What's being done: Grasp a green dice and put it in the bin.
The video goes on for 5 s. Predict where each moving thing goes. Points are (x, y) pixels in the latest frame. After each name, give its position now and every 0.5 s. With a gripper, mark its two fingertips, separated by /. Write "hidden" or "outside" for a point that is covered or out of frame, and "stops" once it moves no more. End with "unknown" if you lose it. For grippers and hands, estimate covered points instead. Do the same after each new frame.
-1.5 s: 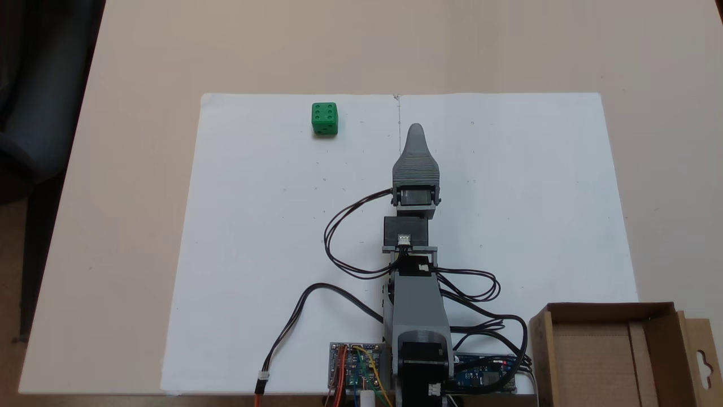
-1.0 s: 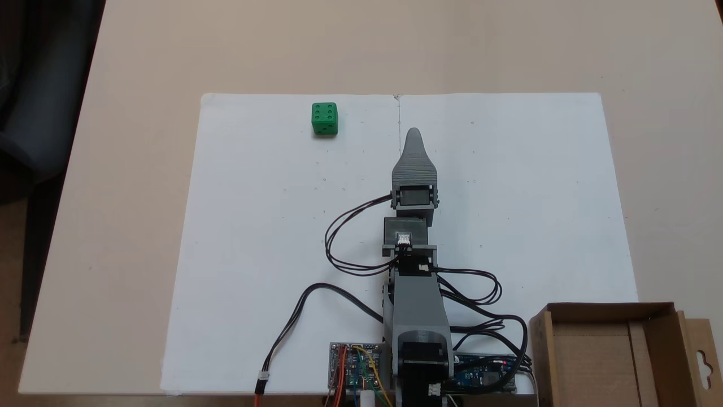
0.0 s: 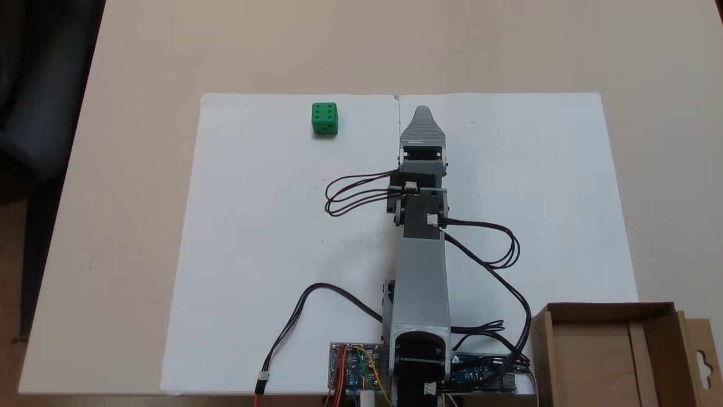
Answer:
gripper: (420, 77)/(418, 113) (420, 40)/(418, 87) (410, 68)/(411, 116) (387, 64)/(392, 111) (335, 50)/(339, 97) (276, 56)/(281, 100) (286, 45)/(280, 87) (285, 36)/(276, 79) (300, 53)/(290, 90) (306, 53)/(295, 89) (305, 56)/(295, 91)

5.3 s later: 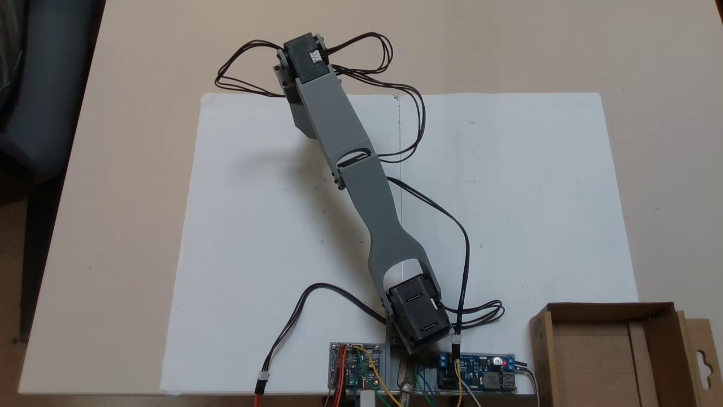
gripper: (310, 65)/(300, 99) (314, 65)/(307, 99) (313, 72)/(308, 106) (312, 75)/(307, 108) (311, 76)/(306, 109) (312, 81)/(308, 110) (310, 92)/(307, 109) (316, 75)/(313, 94) (341, 75)/(339, 96) (488, 62)/(479, 83) (652, 173)/(630, 190)

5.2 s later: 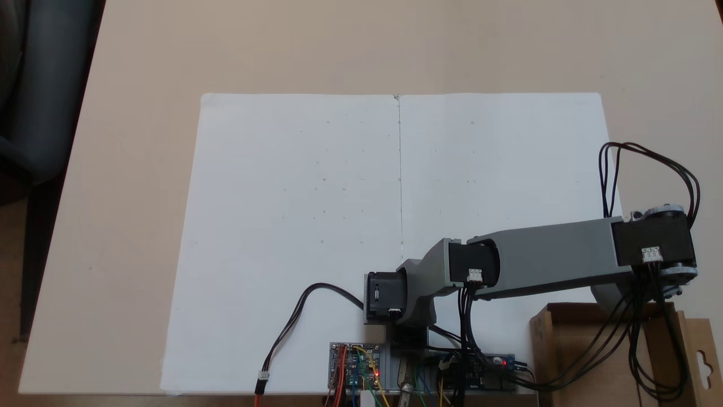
green dice: hidden hidden (645, 383) (628, 399) stops
gripper: (688, 247)/(661, 261) (698, 339)/(670, 347) (711, 335)/(658, 350) outside/(671, 321) (585, 64)/(556, 110) (427, 19)/(427, 69) (423, 39)/(422, 86) (421, 79)/(419, 118) (417, 113)/(416, 146) (415, 111)/(415, 134) (416, 126)/(417, 136)

